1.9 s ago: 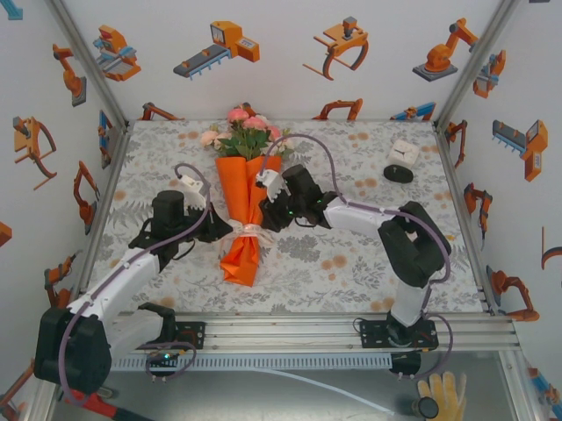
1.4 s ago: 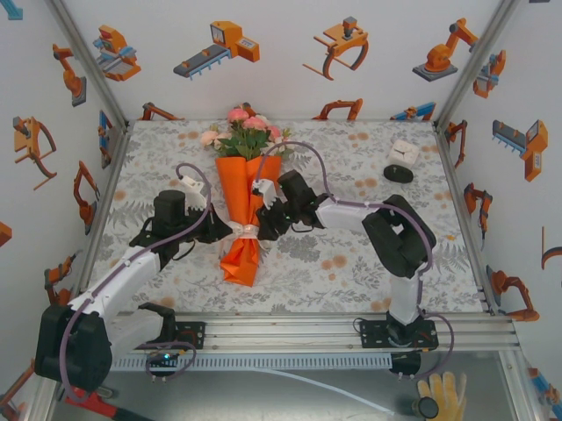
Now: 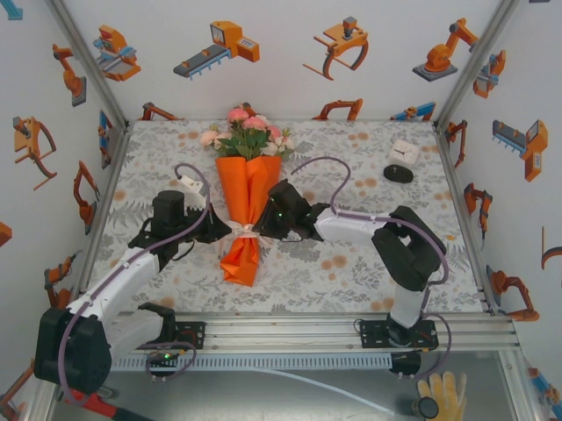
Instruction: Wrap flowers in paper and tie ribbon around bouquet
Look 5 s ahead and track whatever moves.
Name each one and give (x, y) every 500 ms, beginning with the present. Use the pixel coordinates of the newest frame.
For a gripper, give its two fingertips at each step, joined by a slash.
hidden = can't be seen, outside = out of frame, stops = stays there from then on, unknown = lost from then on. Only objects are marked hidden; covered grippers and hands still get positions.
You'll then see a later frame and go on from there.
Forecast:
robot's left gripper: (226, 215)/(226, 215) (226, 216)/(226, 216) (226, 216)/(226, 216) (226, 215)/(226, 215) (229, 217)/(229, 217) (232, 214)/(232, 214) (232, 214)/(232, 214) (244, 220)/(244, 220) (243, 216)/(243, 216) (249, 210)/(249, 210) (251, 200)/(251, 200)
robot's right gripper: (259, 217)/(267, 221) (255, 221)/(261, 224) (260, 225)/(260, 225) (277, 252)/(281, 253) (263, 226)/(278, 224) (259, 230)/(269, 226) (260, 223)/(261, 223) (249, 209)/(249, 209) (240, 220)/(244, 218) (236, 220)/(242, 217) (241, 223)/(250, 218)

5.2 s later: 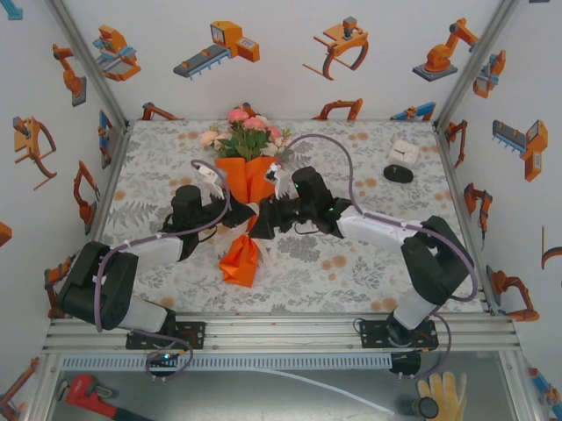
robot's left gripper: (251, 199)/(251, 199) (250, 201)/(250, 201) (251, 203)/(251, 203) (251, 203)/(251, 203) (250, 202)/(250, 202) (248, 199)/(248, 199) (245, 191)/(245, 191) (244, 190)/(244, 190) (240, 189)/(240, 189) (222, 204)/(235, 208) (181, 223)/(195, 215)
robot's right gripper: (248, 219)/(259, 213) (276, 194)/(283, 195) (256, 206)/(262, 206) (254, 210)/(259, 207) (248, 212)/(253, 206) (246, 208)/(250, 203) (241, 202)/(244, 199) (237, 202)/(241, 198) (236, 198)/(236, 198) (246, 207)/(246, 207) (253, 214)/(253, 214)

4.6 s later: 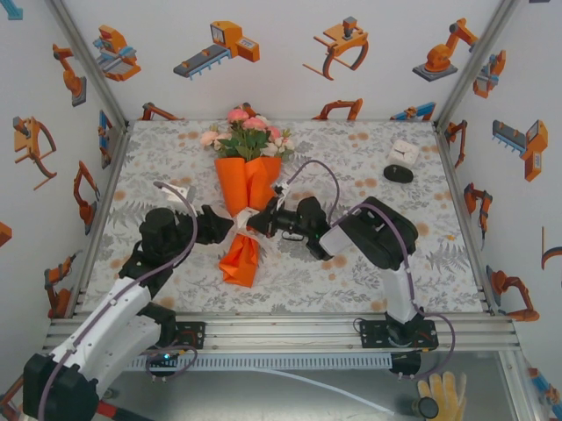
flower bouquet in orange paper: (247, 187) (247, 187) (247, 187) (247, 187) (247, 187) (247, 187) (249, 186) (251, 178) stops
robot's left gripper: (209, 206)/(224, 208) (185, 228)/(198, 218) (195, 212)/(204, 201) (195, 210)/(203, 201) (198, 208)/(203, 204) (184, 205)/(184, 205) (180, 209)/(180, 209) (178, 211)/(178, 211) (177, 204)/(189, 195) (252, 180)/(262, 187) (269, 180)/(273, 185)
robot's right gripper: (248, 209)/(248, 209) (253, 214)/(253, 214) (253, 216)/(253, 216) (253, 216)/(253, 216) (253, 215)/(253, 215) (261, 213)/(261, 213) (271, 215)/(271, 215) (282, 203)/(282, 203) (279, 203)/(279, 203) (269, 196)/(269, 196) (266, 199)/(266, 199)

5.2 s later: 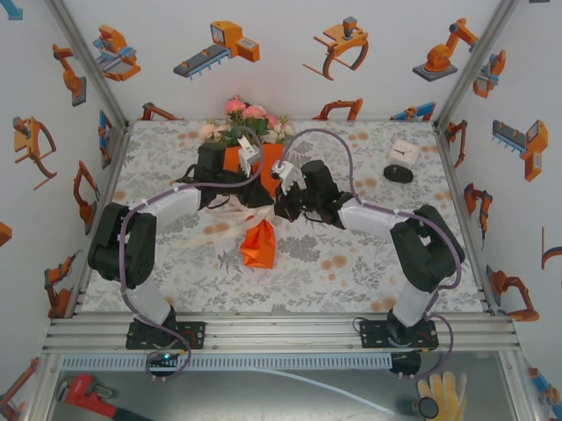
cream ribbon: (246, 216) (246, 215) (249, 214) (252, 213) (254, 212) (257, 209) (260, 209) (257, 209) (250, 209) stops
robot's left gripper: (271, 183)/(276, 190) (273, 189)/(273, 189) (265, 190)/(265, 190) (260, 186)/(260, 186) (250, 193)/(254, 196) (232, 191)/(241, 196) (260, 207)/(269, 208) (273, 203)/(283, 204) (271, 211)/(282, 212) (272, 214)/(279, 215) (272, 209)/(281, 210)
robot's right gripper: (267, 201)/(267, 201) (267, 202)/(267, 202) (275, 195)/(275, 195) (276, 194)/(276, 194) (283, 189)/(283, 189) stops

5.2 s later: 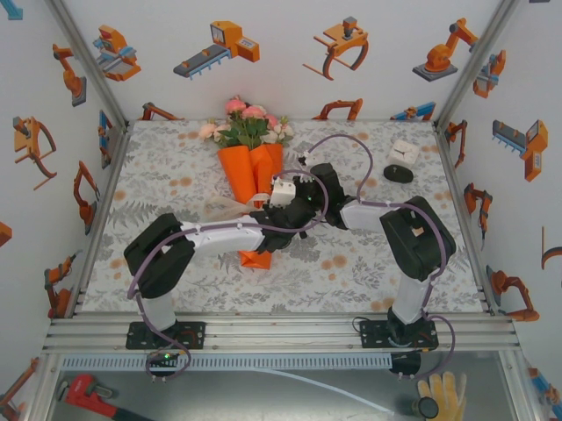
cream ribbon: (247, 209) (250, 210) (254, 211) (257, 212) (259, 213) (260, 213) (260, 213) (260, 213) (258, 212) stops
robot's left gripper: (274, 208)/(279, 209) (291, 214)/(291, 214) (309, 221)/(309, 221) (310, 221)/(322, 224) (227, 184)/(239, 181) (209, 199)/(219, 199) (212, 195)/(224, 194) (219, 191)/(224, 190) (209, 188)/(209, 188) (195, 188)/(195, 188) (180, 198)/(180, 198)
robot's right gripper: (283, 190)/(283, 190) (283, 190)/(283, 190) (283, 189)/(283, 189) (282, 186)/(282, 186) (282, 186)/(282, 186) (282, 185)/(282, 185) (282, 187)/(282, 187) (282, 188)/(282, 188) (285, 187)/(285, 187) (310, 187)/(310, 187) (325, 196)/(325, 196)

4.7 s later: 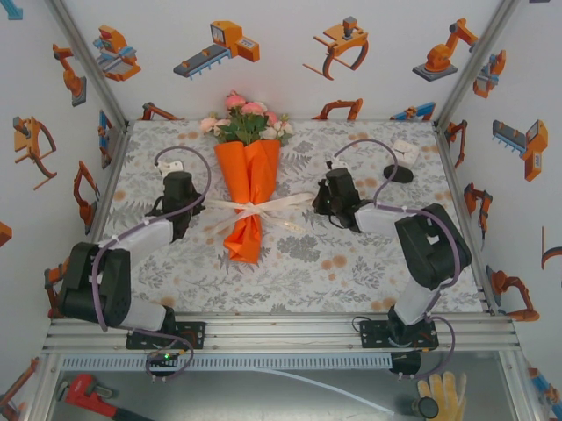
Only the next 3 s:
robot's left gripper: (188, 189)/(188, 189) (176, 202)/(176, 202) (173, 209)/(173, 209) (149, 199)/(164, 188) (127, 236)/(155, 220) (142, 209)/(169, 199) (155, 197)/(183, 192)
robot's right gripper: (319, 192)/(319, 192) (331, 196)/(331, 196) (342, 201)/(342, 201) (334, 184)/(345, 187) (401, 189)/(422, 197) (387, 202)/(416, 208) (385, 196)/(414, 202)

